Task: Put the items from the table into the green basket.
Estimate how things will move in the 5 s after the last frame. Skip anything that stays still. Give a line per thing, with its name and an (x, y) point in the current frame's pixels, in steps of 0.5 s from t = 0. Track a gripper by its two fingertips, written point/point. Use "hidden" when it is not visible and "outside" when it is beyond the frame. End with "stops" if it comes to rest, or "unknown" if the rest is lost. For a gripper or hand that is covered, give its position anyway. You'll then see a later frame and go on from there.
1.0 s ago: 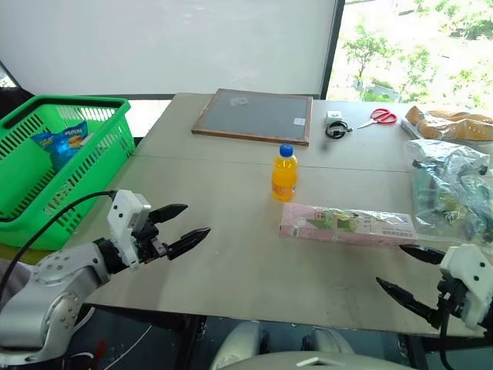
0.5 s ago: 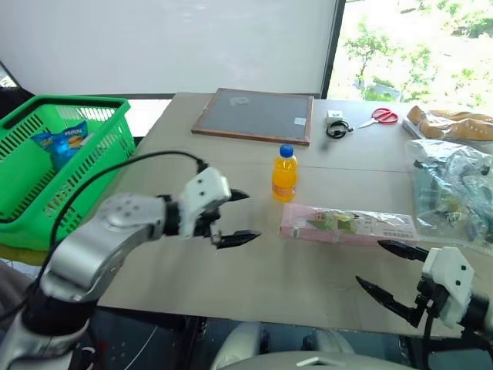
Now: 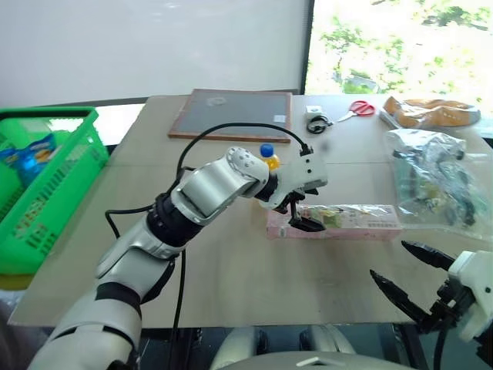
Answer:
long pink box: (334, 222) (320, 212) (318, 203) (326, 170) (341, 92) (200, 63) (68, 63) (30, 99) (54, 150) hidden hidden
orange juice bottle with blue cap: (267, 173) (250, 173) (250, 173) (250, 173) (246, 175) (265, 175) (290, 175) (296, 175) (279, 179) (255, 185) (277, 175)
left gripper: (319, 193)/(326, 228) (316, 198)/(320, 230) (312, 194)/(315, 217) (315, 166)/(322, 186) (327, 97)/(343, 114) (196, 70)/(213, 78) (70, 75)/(89, 80) (21, 78)/(50, 81) (106, 106)/(139, 113) (247, 173)/(263, 193) (260, 172)/(274, 191)
right gripper: (401, 241)/(370, 270) (399, 238)/(368, 268) (392, 229)/(361, 260) (386, 214)/(354, 247) (380, 186)/(346, 224) (334, 141)/(304, 181) (285, 119)/(261, 153) (278, 104)/(253, 135) (308, 121)/(281, 154) (350, 154)/(321, 186) (353, 154)/(322, 184)

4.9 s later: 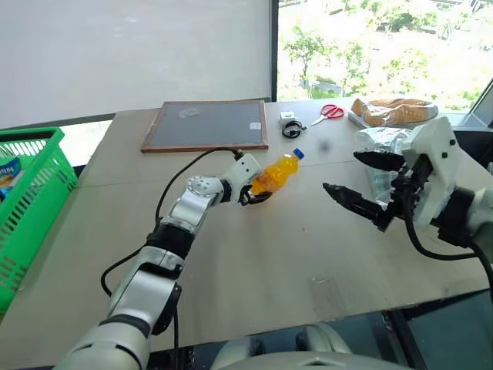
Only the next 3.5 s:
long pink box: hidden hidden hidden (1, 197) hidden (22, 177) (93, 149) (119, 139)
orange juice bottle with blue cap: (276, 174) (282, 176) (289, 177) (295, 177) (262, 138) (157, 79) (50, 101) (78, 161)
left gripper: (260, 174)/(273, 193) (263, 162)/(279, 181) (275, 172)/(289, 192) (284, 178)/(297, 197) (250, 149)/(268, 161) (143, 107)/(176, 110) (46, 129)/(80, 129) (40, 124)/(69, 121)
right gripper: (353, 154)/(322, 184) (355, 154)/(323, 183) (350, 155)/(319, 184) (352, 166)/(322, 194) (338, 159)/(310, 188) (307, 146)/(284, 177) (275, 139)/(261, 179) (271, 138)/(259, 180)

